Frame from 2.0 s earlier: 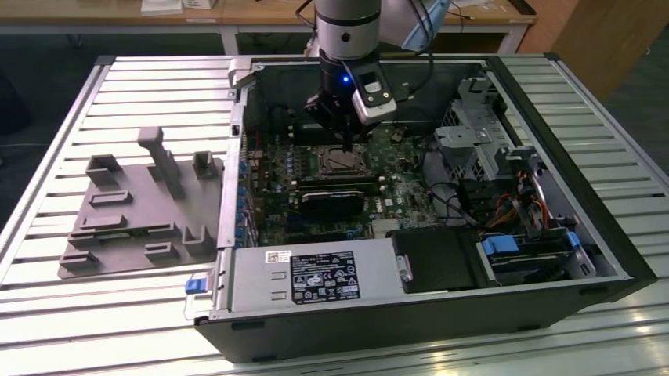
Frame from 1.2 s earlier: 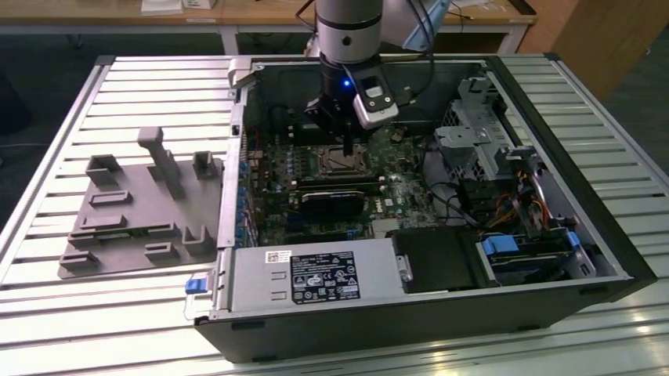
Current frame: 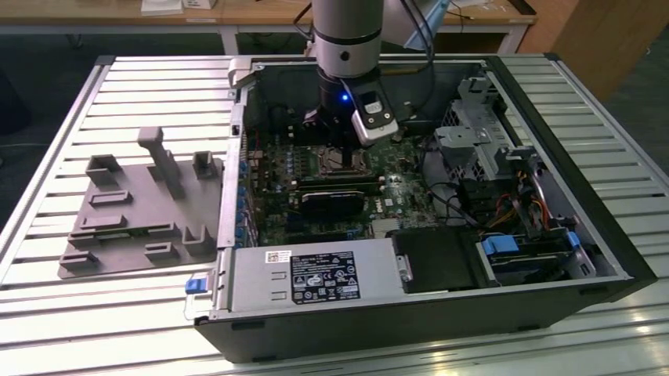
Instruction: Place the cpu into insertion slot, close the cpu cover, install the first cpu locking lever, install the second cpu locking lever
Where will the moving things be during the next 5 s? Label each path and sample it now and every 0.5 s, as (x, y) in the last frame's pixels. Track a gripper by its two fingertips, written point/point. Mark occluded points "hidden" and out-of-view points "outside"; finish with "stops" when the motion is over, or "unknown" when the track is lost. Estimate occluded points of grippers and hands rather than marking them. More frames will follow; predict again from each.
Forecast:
gripper: (348, 167)/(348, 167) (344, 169)/(344, 169) (342, 167)/(342, 167) (342, 167)/(342, 167) (342, 167)/(342, 167) (340, 169)/(340, 169) (339, 169)/(339, 169) (338, 170)/(338, 170) stops

